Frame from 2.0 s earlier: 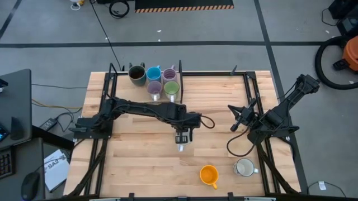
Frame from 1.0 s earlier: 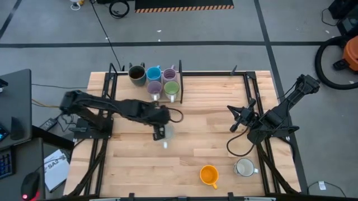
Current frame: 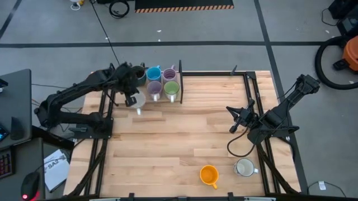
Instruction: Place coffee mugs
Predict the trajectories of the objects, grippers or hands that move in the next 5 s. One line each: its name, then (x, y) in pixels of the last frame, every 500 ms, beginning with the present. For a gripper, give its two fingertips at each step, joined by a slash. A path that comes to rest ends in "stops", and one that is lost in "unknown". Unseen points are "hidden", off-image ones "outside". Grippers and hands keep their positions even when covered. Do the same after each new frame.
grey-blue mug with white interior: (138, 101) (139, 97) (139, 94) stops
robot's left gripper: (136, 91)/(136, 92) (136, 85)/(136, 86) (137, 82)/(137, 83) stops

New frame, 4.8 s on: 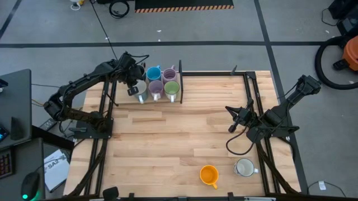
robot's left gripper: (137, 81)/(137, 83) (135, 83)/(136, 84) (133, 84)/(134, 85) (133, 83)/(134, 85) (132, 83)/(135, 85) (130, 79)/(134, 82) (130, 86)/(134, 89) (123, 94)/(127, 99) (121, 95)/(125, 100) (122, 89)/(124, 95) (124, 89)/(126, 94)

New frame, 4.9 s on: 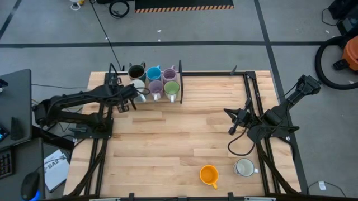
robot's left gripper: (123, 90)/(124, 95) (127, 88)/(128, 92) (130, 86)/(131, 89) (129, 85)/(131, 89) (137, 103)/(139, 107) (142, 104)/(147, 109) (149, 104)/(152, 110) (152, 100)/(154, 106) (150, 99)/(153, 104) (148, 102)/(150, 107) (150, 95)/(153, 100)

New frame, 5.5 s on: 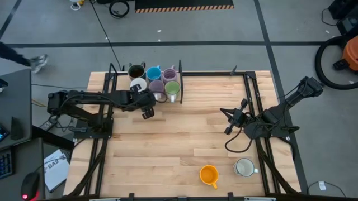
robot's left gripper: (147, 97)/(150, 102) (148, 98)/(151, 104) (141, 77)/(146, 81) (123, 65)/(129, 67) (124, 67)/(129, 69) (125, 69)/(131, 70) (121, 66)/(126, 68) (119, 69)/(124, 71) (121, 71)/(126, 73) stops

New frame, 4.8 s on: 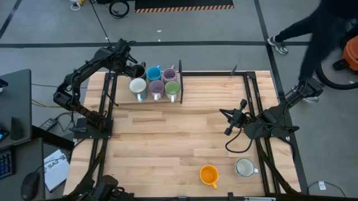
robot's left gripper: (122, 71)/(128, 73) (121, 71)/(128, 74) (118, 68)/(125, 70) (120, 63)/(126, 65) (119, 69)/(126, 71) (122, 70)/(128, 72) (123, 70)/(130, 72) (122, 70)/(129, 72) (123, 70)/(130, 73) (122, 66)/(129, 68) (128, 65)/(134, 67)

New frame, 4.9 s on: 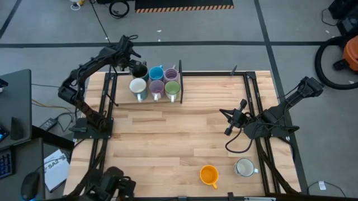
robot's left gripper: (127, 64)/(133, 66) (127, 65)/(133, 67) (124, 52)/(130, 54) (155, 65)/(157, 69) (173, 105)/(173, 109) (184, 130)/(183, 134) (194, 150)/(190, 152) (200, 164)/(196, 163) (190, 146)/(186, 149) (176, 150)/(174, 155) (171, 162)/(170, 165)
robot's right gripper: (220, 110)/(220, 110) (220, 110)/(220, 110) (220, 110)/(220, 110) (220, 110)/(220, 110) (220, 109)/(220, 109) (215, 111)/(215, 111) (213, 111)/(213, 111) (212, 118)/(212, 118) (210, 135)/(210, 134) (209, 161)/(209, 155) (210, 171)/(209, 165)

